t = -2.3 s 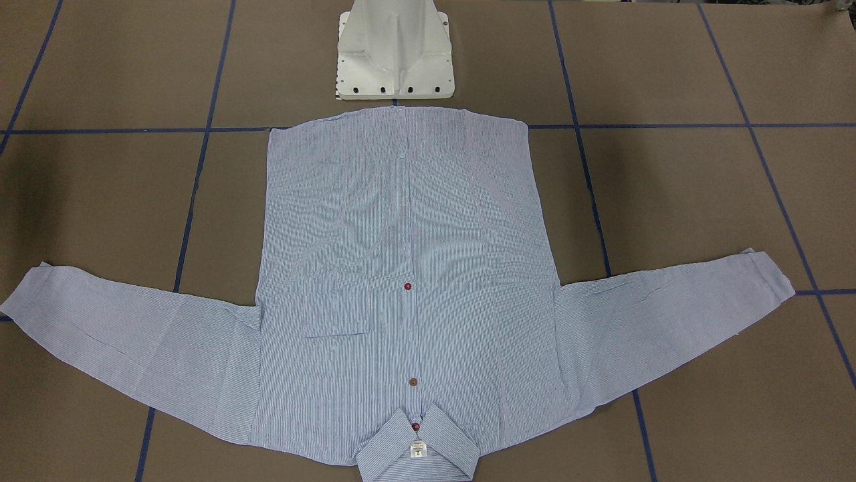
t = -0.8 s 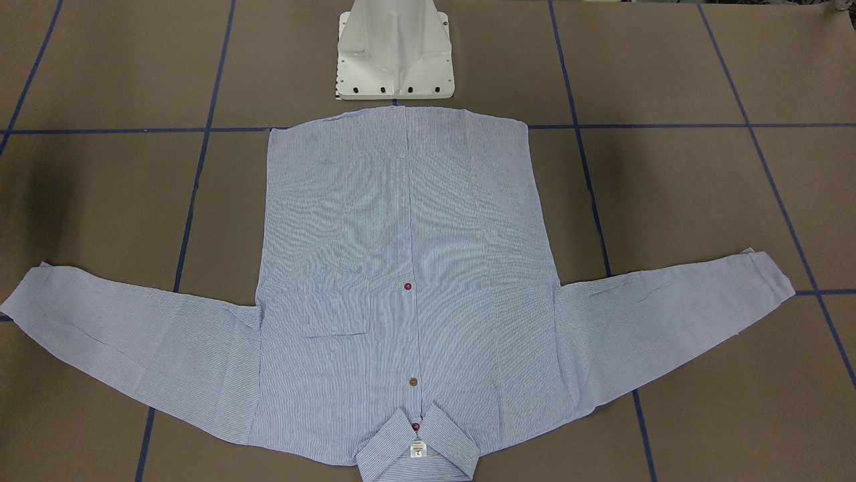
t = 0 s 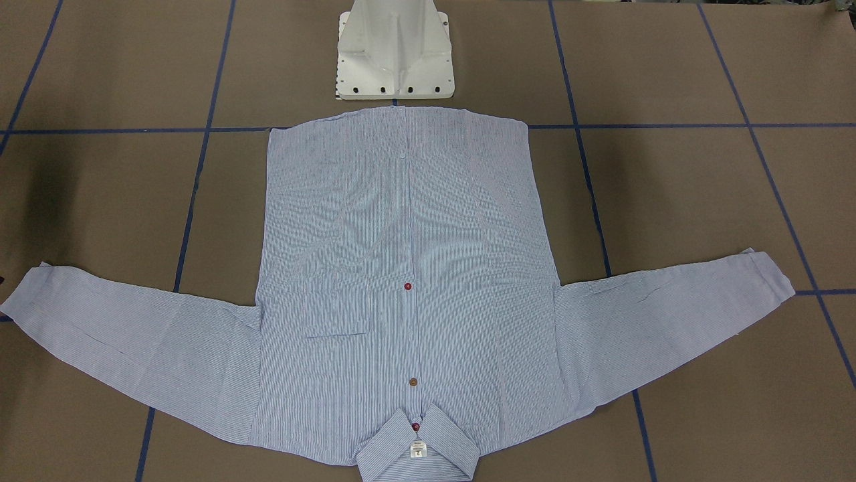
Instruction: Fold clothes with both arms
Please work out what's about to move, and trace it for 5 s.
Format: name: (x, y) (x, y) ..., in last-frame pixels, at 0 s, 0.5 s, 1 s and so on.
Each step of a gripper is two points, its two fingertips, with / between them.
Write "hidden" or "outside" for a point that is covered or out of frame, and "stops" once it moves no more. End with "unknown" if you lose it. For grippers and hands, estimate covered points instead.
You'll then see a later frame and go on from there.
light blue striped shirt: (407, 303) (407, 303) (407, 303) (407, 303) (407, 303) (407, 303) (414, 302) (427, 302) (439, 301) (444, 300) (446, 299)
robot's right gripper: outside (21, 291)/outside (38, 286)/(6, 272) (47, 280)/(15, 266) (48, 278)/(23, 268) (40, 273)/(39, 273) (62, 277)/(61, 276) (226, 293)/(225, 293) (405, 288)/(404, 288) (489, 277)/(489, 277) (518, 281)/(504, 279)

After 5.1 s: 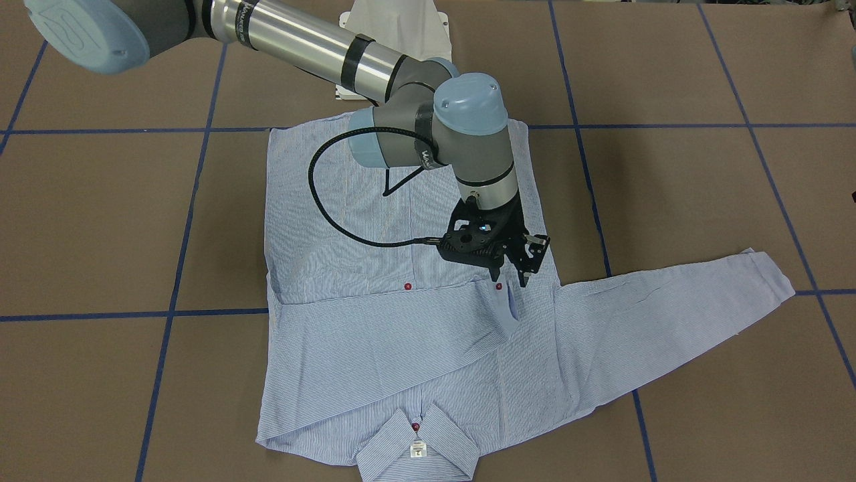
light blue striped shirt: (447, 299) (447, 299) (447, 299) (447, 299) (447, 299) (445, 299) (442, 299) (438, 298) (429, 296) (420, 294) (412, 292)
robot's left gripper: outside (851, 238)/(801, 226) (794, 254)/(759, 253) (787, 260)/(758, 263) (779, 266)/(759, 268) (766, 270)/(766, 270) (750, 289)/(750, 289) (650, 319)/(649, 319) (468, 310)/(468, 310) (361, 294)/(361, 294) (325, 283)/(325, 283)
robot's right gripper: (523, 283)/(501, 279) (531, 289)/(481, 279) (468, 318)/(421, 304) (459, 320)/(412, 305) (459, 318)/(412, 304) (457, 317)/(411, 303) (407, 308)/(363, 296) (287, 318)/(244, 307) (215, 315)/(172, 304) (190, 317)/(146, 307) (175, 318)/(131, 307)

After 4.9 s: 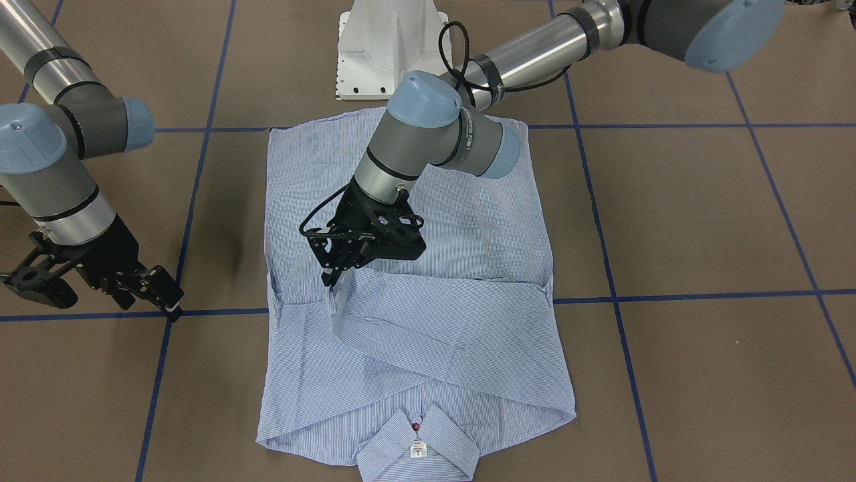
robot's left gripper: (327, 284)/(326, 284) (326, 278)/(300, 277) (362, 247)/(310, 240) (423, 223)/(379, 216) (445, 224)/(406, 220) (455, 225)/(417, 223) (456, 225)/(417, 223) (457, 226)/(418, 224) (458, 227)/(419, 225) (459, 227)/(421, 226) (479, 216)/(442, 216)
robot's right gripper: (177, 318)/(133, 307) (171, 314)/(127, 303) (211, 275)/(174, 262) (257, 192)/(227, 179) (278, 136)/(248, 124) (294, 128)/(266, 117) (292, 133)/(267, 123) (289, 136)/(267, 126) (286, 137)/(268, 130) (278, 134)/(278, 134) (280, 132)/(280, 131)

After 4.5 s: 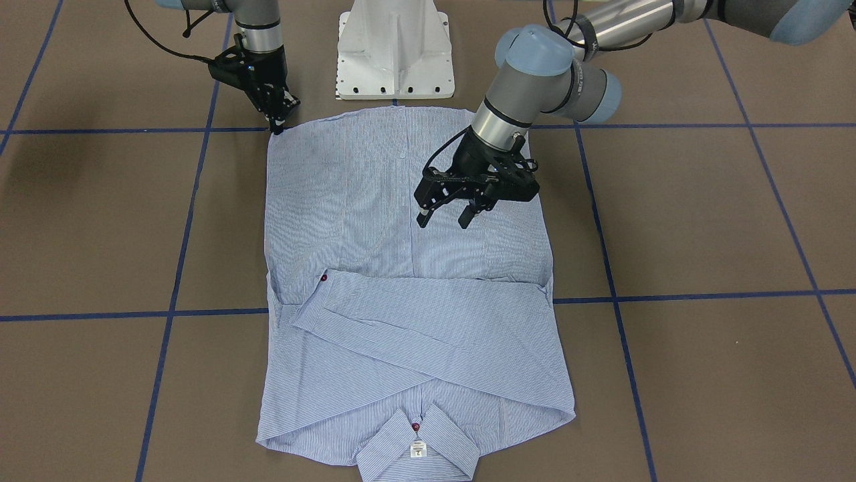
robot's left gripper: (459, 227)/(421, 226) (480, 215)/(444, 215) (521, 171)/(488, 173) (526, 145)/(497, 151) (535, 139)/(507, 146) (536, 132)/(509, 140) (530, 129)/(510, 135) (526, 128)/(512, 133) (521, 128)/(520, 128) (526, 115)/(526, 115) (517, 107)/(516, 108)
robot's right gripper: (278, 134)/(278, 134) (280, 132)/(280, 131) (280, 131)/(280, 131) (281, 131)/(281, 131) (286, 130)/(285, 130) (287, 130)/(286, 130) (288, 130)/(288, 130) (289, 130)/(288, 130) (289, 130)/(288, 130) (289, 126)/(288, 126) (290, 118)/(290, 117)

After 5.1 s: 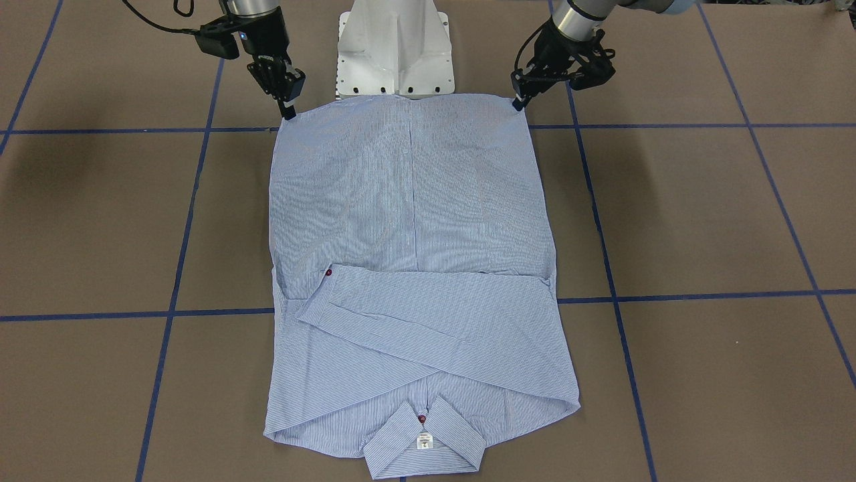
light blue striped shirt: (417, 283) (418, 296) (419, 310) (419, 325) (419, 340) (419, 345) (420, 350) stops
robot's left gripper: (516, 110)/(516, 110) (529, 136)/(529, 137) (560, 172)/(560, 172) (563, 203)/(563, 203) (573, 267)/(573, 267) (584, 320)/(583, 320) (587, 359)/(587, 359) (589, 379)/(589, 380) (594, 383)/(587, 389) stops
robot's right gripper: (291, 120)/(290, 119) (278, 142)/(278, 142) (260, 169)/(260, 169) (263, 192)/(262, 191) (241, 233)/(241, 233) (241, 295)/(241, 295) (252, 340)/(252, 340) (252, 366)/(252, 365) (249, 382)/(249, 381) (251, 406)/(250, 403) (254, 430)/(243, 396)

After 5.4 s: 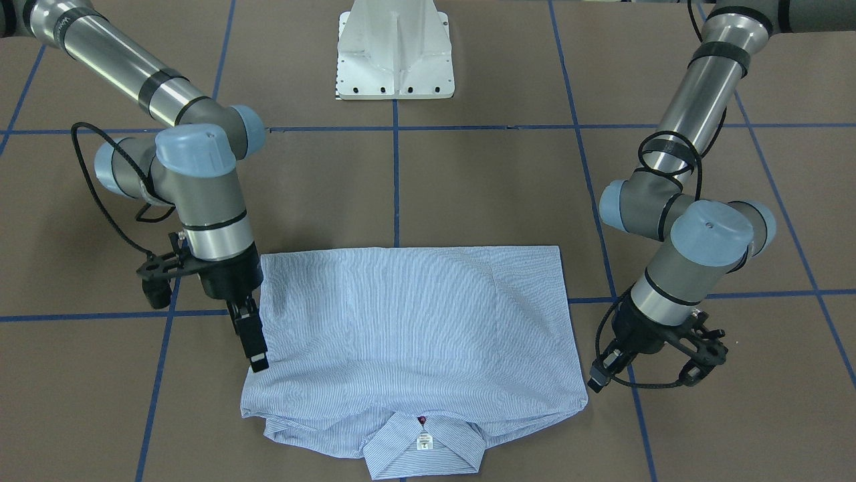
light blue striped shirt: (416, 352) (416, 352) (416, 352) (412, 348) (403, 337) (394, 327) (377, 287) (360, 244) (349, 217) stops
robot's left gripper: (600, 383)/(592, 389) (604, 379)/(597, 385) (604, 378)/(596, 384) (603, 377)/(595, 384) (606, 373)/(598, 379) (604, 372)/(597, 378) (590, 358)/(583, 363) (567, 303)/(558, 307) (536, 236)/(522, 240) (514, 218)/(498, 224) (509, 215)/(494, 222)
robot's right gripper: (260, 375)/(249, 341) (276, 290)/(262, 267) (277, 274)/(262, 251) (280, 271)/(266, 251) (276, 265)/(274, 263) (263, 228)/(263, 228) (285, 135)/(285, 135) (299, 70)/(295, 67) (298, 83)/(276, 66) (293, 110)/(268, 91) (292, 114)/(268, 94)

